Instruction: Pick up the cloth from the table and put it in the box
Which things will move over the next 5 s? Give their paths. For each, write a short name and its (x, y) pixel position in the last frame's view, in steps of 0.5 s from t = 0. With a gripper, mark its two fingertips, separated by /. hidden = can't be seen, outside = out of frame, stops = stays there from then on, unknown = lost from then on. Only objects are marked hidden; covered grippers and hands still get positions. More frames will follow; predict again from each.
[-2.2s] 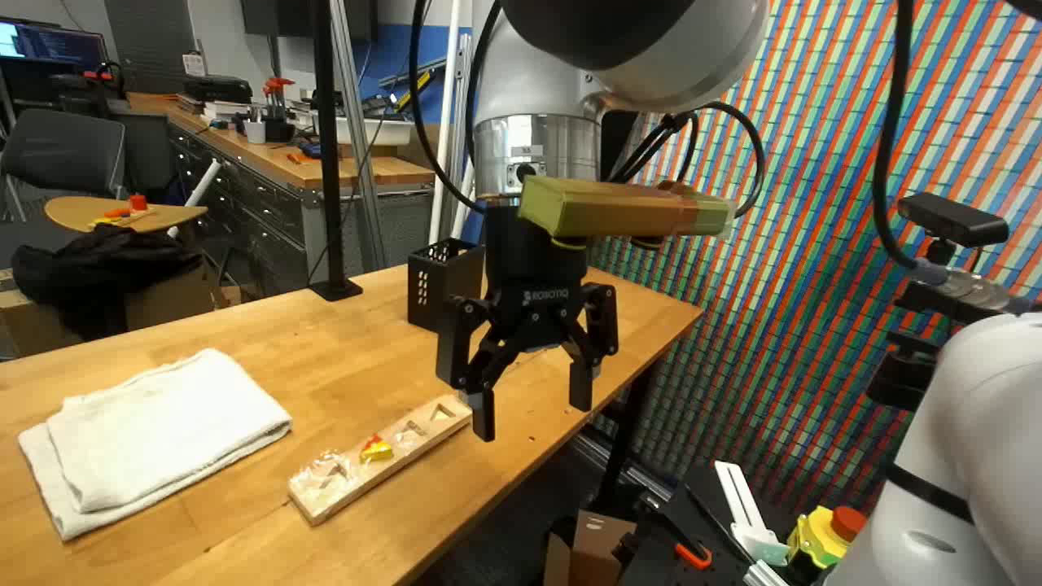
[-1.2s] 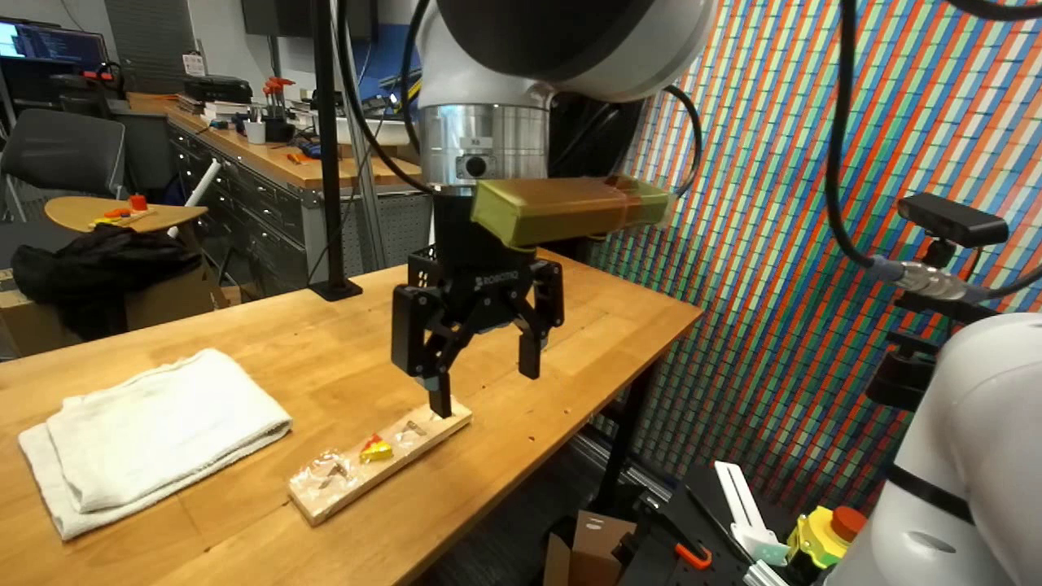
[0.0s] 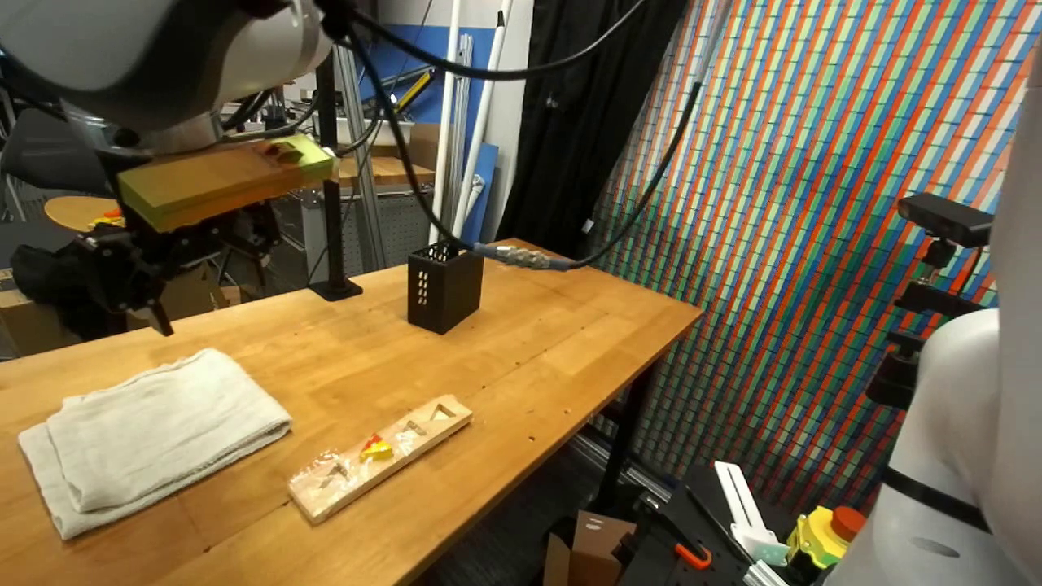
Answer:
white cloth: (153, 436) (153, 436) (153, 436) (154, 436) (161, 436) (168, 434) (179, 423) (222, 370) (303, 290) (390, 240) (445, 219)
gripper: (254, 284)/(169, 325) (184, 334)/(95, 382) (177, 367)/(98, 415) (192, 395)/(119, 443) (180, 403)/(138, 430) (168, 412)/(155, 419) (178, 398)/(166, 406) (204, 330)/(192, 336) (294, 259)/(285, 263) (389, 212)/(383, 216) (439, 200)/(435, 203)

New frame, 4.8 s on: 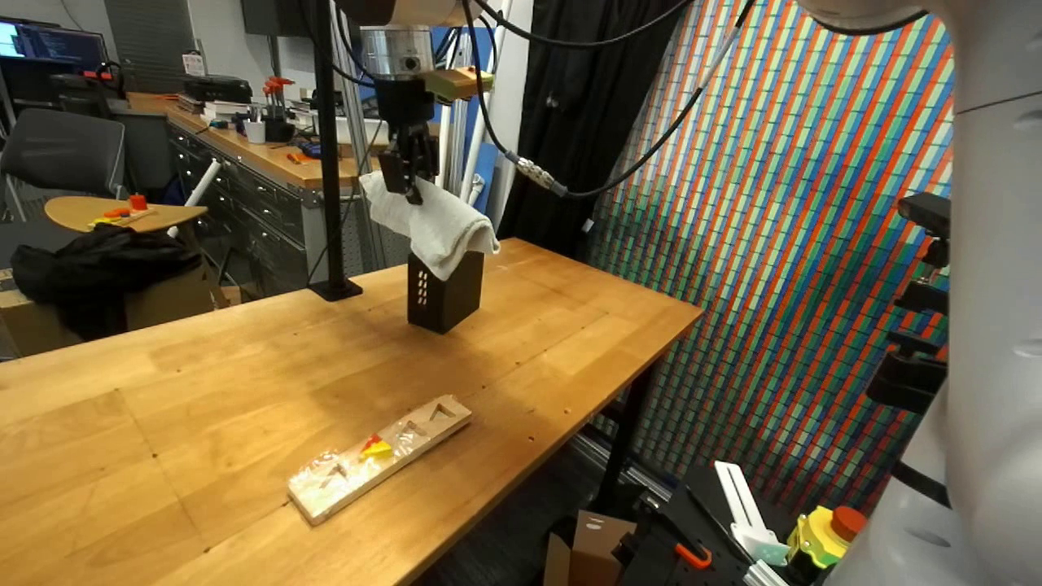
white cloth: (433, 223) (461, 214) (458, 223) (454, 238) (454, 245) (452, 248) stops
gripper: (424, 204)/(419, 207) (453, 196)/(450, 199) (449, 209)/(446, 212) (450, 227)/(447, 229) (447, 235)/(443, 237) (447, 249)/(442, 251) (445, 257)/(440, 258) (436, 275)/(431, 276) (435, 275)/(430, 276) (432, 267)/(431, 268) (433, 264)/(431, 264)

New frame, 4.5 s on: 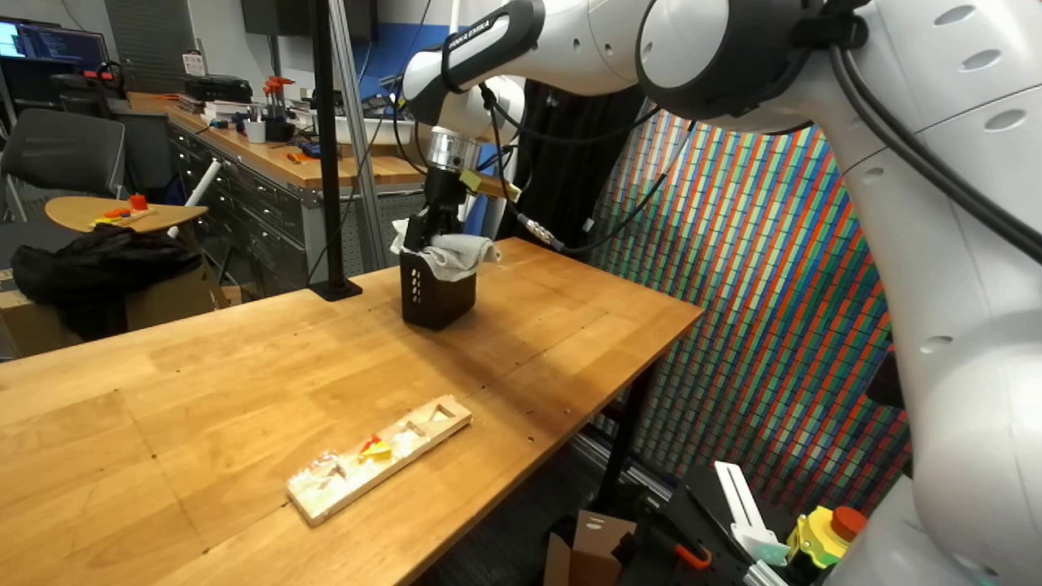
gripper: (432, 268)/(431, 268) (433, 264)/(431, 264) (438, 254)/(428, 255) (448, 229)/(421, 232) (453, 206)/(432, 210) (451, 187)/(448, 188) (444, 206)/(443, 206) (444, 232)/(444, 232) (444, 246)/(444, 246) (442, 264)/(441, 264) (434, 278)/(433, 279)

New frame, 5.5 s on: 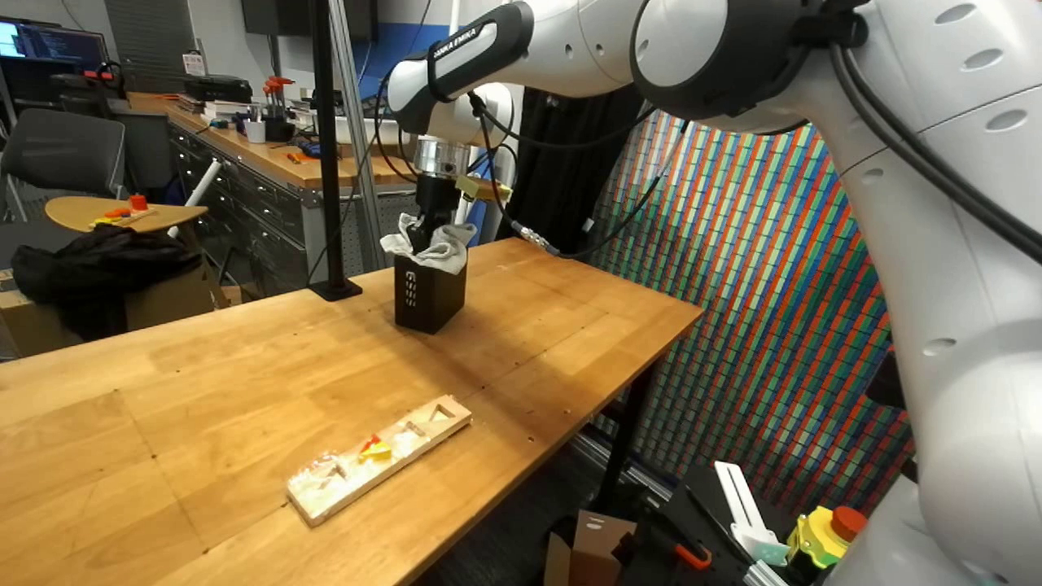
white cloth: (430, 246) (428, 244) (428, 244) (428, 244) (428, 244) (428, 244) (428, 244) (425, 246) (423, 247) (425, 264) (422, 273)
gripper: (430, 276)/(430, 276) (429, 248)/(429, 249) (443, 218)/(442, 218) (460, 221)/(459, 221) (461, 238)/(461, 238) (462, 237)/(461, 237) (451, 229)/(451, 230) (442, 233)/(442, 233) (436, 246)/(435, 246) (430, 269)/(429, 269) (423, 290)/(423, 290)

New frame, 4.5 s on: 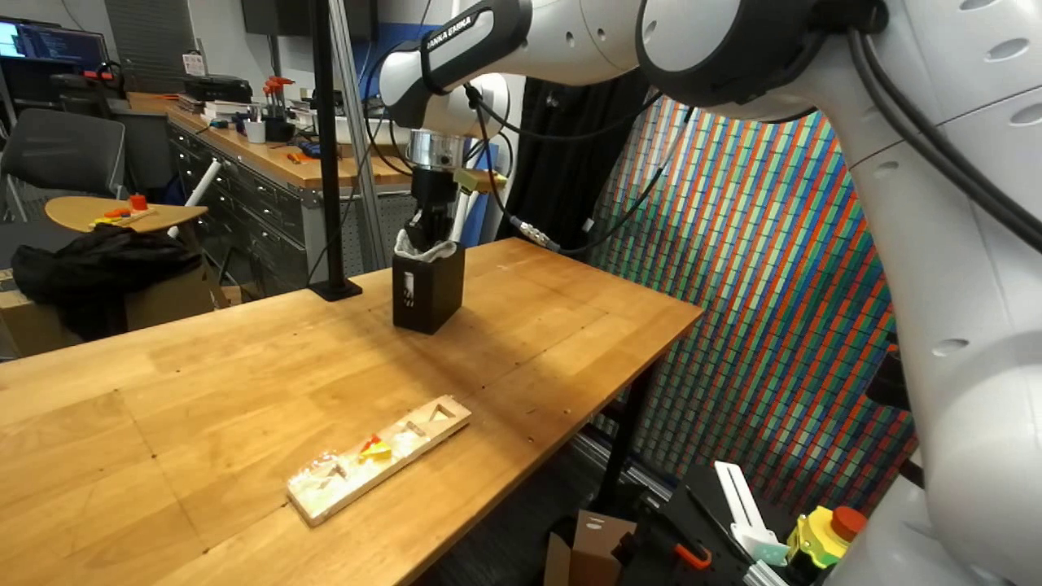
gripper: (429, 271)/(429, 271) (423, 290)/(422, 290) (417, 293)/(416, 293) (413, 272)/(413, 272) (412, 242)/(412, 242) (423, 245)/(422, 245) (430, 256)/(430, 256) (430, 257)/(430, 257) (431, 256)/(430, 256) (430, 253)/(430, 253) (427, 248)/(427, 248)

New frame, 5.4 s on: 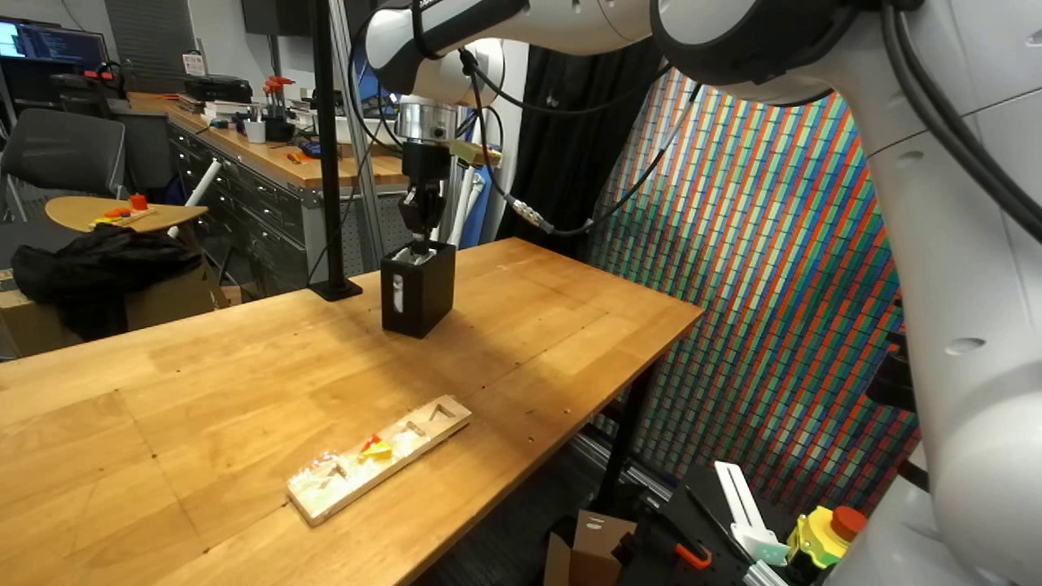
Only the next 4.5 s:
gripper: (424, 253)/(424, 253) (424, 261)/(424, 261) (421, 272)/(421, 272) (418, 285)/(418, 285) (410, 304)/(410, 304) (402, 310)/(401, 310) (401, 293)/(401, 293) (409, 239)/(409, 239) (432, 225)/(426, 226) (433, 228)/(427, 229)

